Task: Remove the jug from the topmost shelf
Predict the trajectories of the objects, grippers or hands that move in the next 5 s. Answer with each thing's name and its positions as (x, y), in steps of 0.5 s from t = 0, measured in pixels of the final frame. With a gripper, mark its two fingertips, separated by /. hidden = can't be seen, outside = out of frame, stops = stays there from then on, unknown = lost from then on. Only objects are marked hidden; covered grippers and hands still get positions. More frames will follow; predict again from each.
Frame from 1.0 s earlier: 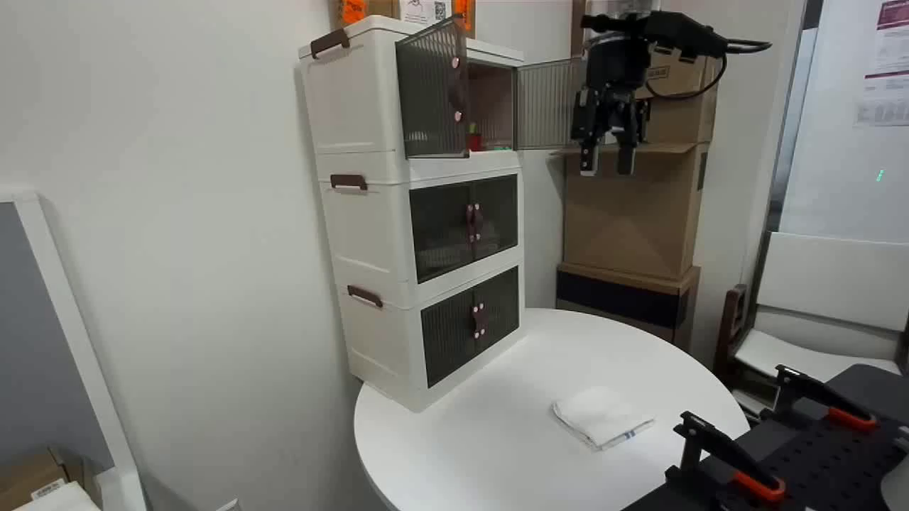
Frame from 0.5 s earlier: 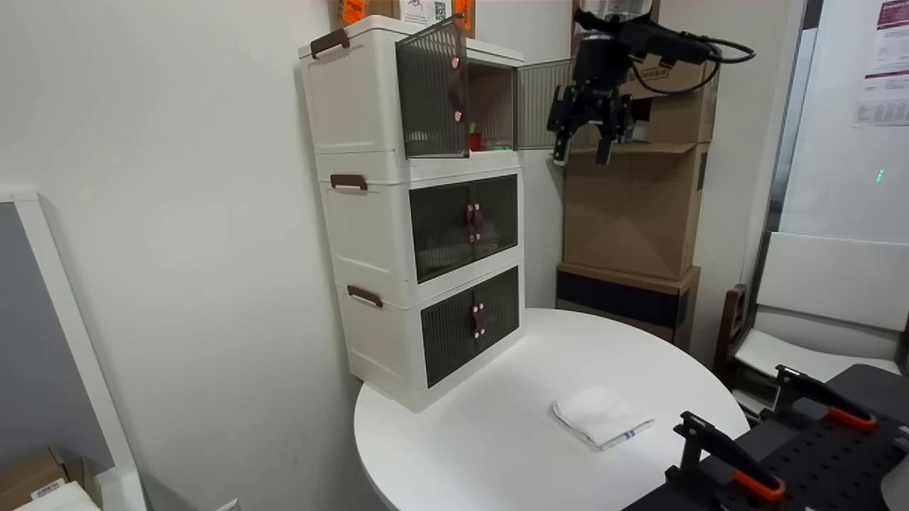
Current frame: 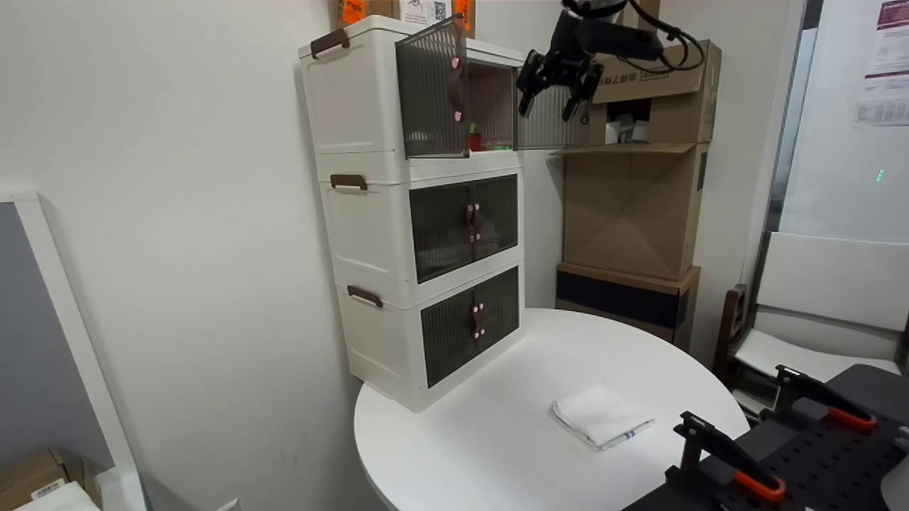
gripper: (563, 120)/(524, 118) (544, 103)/(508, 100) (500, 119)/(467, 108) (478, 138)/(447, 123) (474, 150)/(445, 136) (468, 149)/(438, 135) (457, 147)/(427, 133) (445, 147)/(427, 139) (440, 144)/(431, 141) (437, 135)/(428, 131) (452, 124)/(443, 121)

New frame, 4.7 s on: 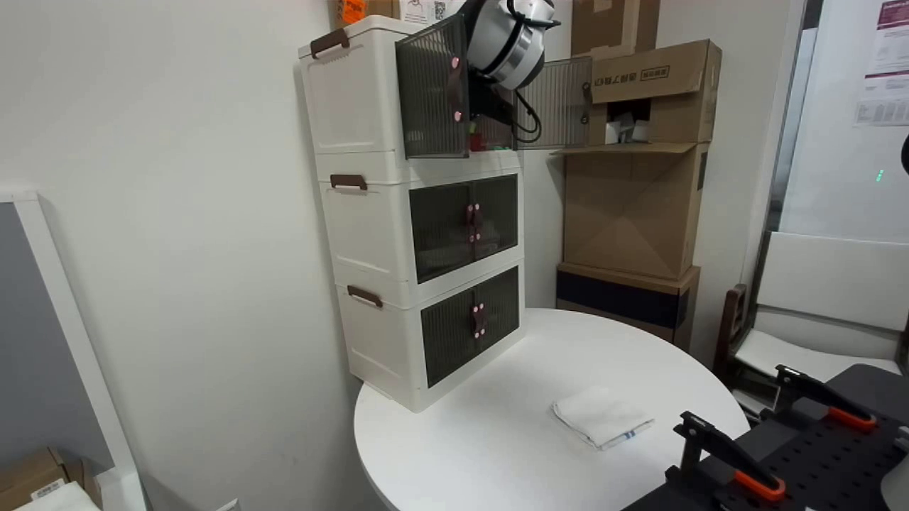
clear plastic jug: hidden (460, 122) (498, 141) (539, 167) (571, 260) (560, 294) (548, 328) (544, 358) (538, 361) stops
gripper: (440, 130)/(431, 127) (465, 120)/(455, 117) (500, 123)/(490, 120) (549, 163)/(538, 161) (577, 254)/(567, 255) (583, 296)/(573, 298) (553, 326)/(543, 327) (548, 355)/(539, 357) (537, 357)/(516, 360) (526, 311)/(495, 313) (534, 260)/(506, 263)

